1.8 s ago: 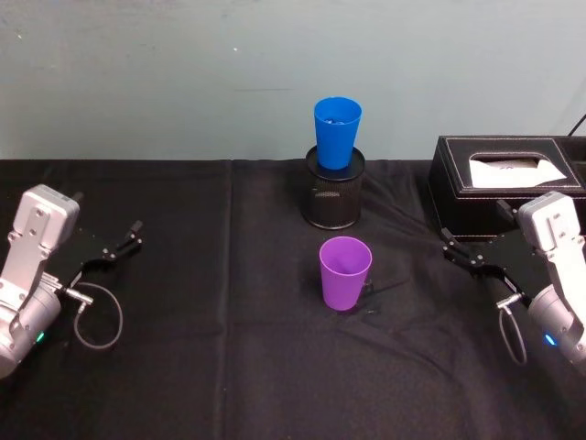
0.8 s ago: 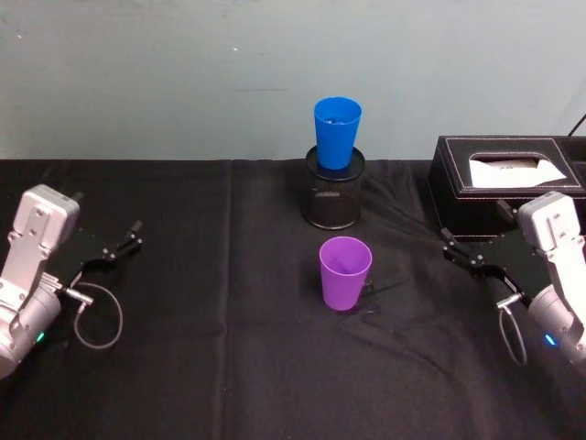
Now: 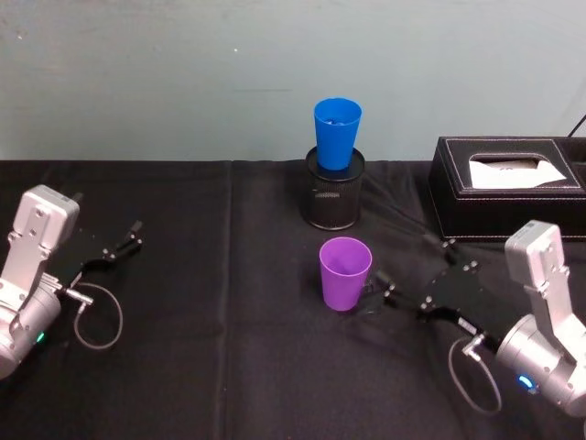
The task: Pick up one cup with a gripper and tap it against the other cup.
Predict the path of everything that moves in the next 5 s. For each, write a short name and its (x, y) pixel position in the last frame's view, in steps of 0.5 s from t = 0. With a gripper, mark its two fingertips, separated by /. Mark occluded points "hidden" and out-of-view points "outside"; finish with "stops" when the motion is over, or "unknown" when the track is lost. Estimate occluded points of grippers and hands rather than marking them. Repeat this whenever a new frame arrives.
purple plastic cup: (344, 272) (344, 272) (344, 272) (344, 272) (344, 272) (344, 272) (344, 261) (342, 237) (341, 215) stops
robot's right gripper: (382, 274)/(427, 239) (354, 309)/(395, 271) (343, 297)/(384, 262) (331, 286)/(371, 252) (316, 275)/(357, 241) (316, 273)/(354, 240) (319, 269)/(349, 244) (315, 231)/(346, 203) (314, 208)/(345, 180) stops

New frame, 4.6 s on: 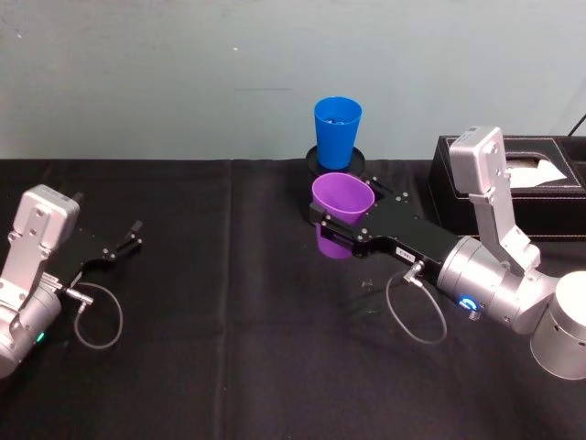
purple plastic cup: (341, 214) (341, 214) (341, 214) (341, 214) (341, 214) (341, 214) (344, 218) (342, 189) (339, 172) (337, 166) (336, 159)
robot's right gripper: (314, 209)/(345, 181) (314, 209)/(346, 181) (314, 209)/(345, 181) (314, 209)/(346, 181) (314, 209)/(345, 181) (314, 209)/(345, 181) (317, 211)/(349, 187) (317, 181)/(348, 159) (314, 165)/(345, 144) (312, 158)/(343, 137) (311, 151)/(342, 130)

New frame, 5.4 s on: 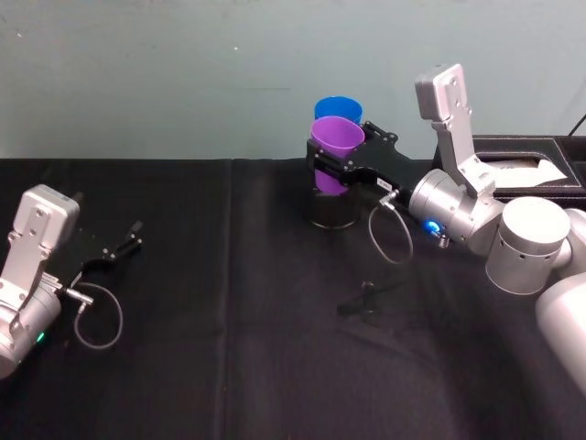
purple plastic cup: (335, 154) (335, 147) (332, 142) (329, 139) (329, 139) (330, 139) (330, 139) (330, 139) (330, 139) (329, 140) (329, 145)
robot's right gripper: (311, 145)/(342, 125) (310, 137)/(341, 117) (308, 132)/(338, 113) (305, 131)/(335, 111) stops

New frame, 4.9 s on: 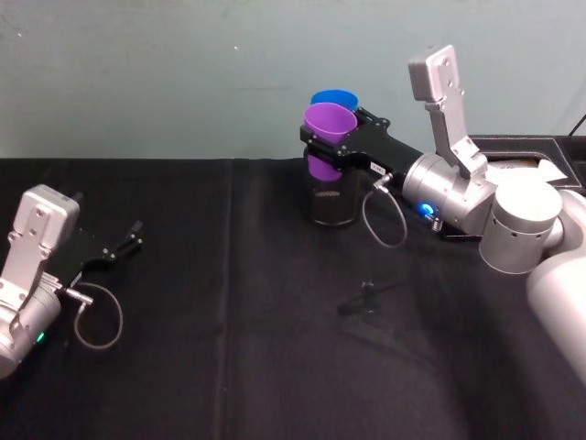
purple plastic cup: (329, 140) (328, 162) (333, 202) (338, 239) (342, 259) (345, 274) (344, 279) stops
robot's right gripper: (304, 132)/(335, 112) (303, 155)/(334, 132) (308, 197)/(338, 170) (312, 237)/(343, 207) (318, 261)/(349, 234) (320, 270)/(351, 245) (318, 276)/(350, 250) (314, 280)/(356, 246) (321, 248)/(367, 213) (376, 229)/(428, 208) (385, 234)/(438, 216)

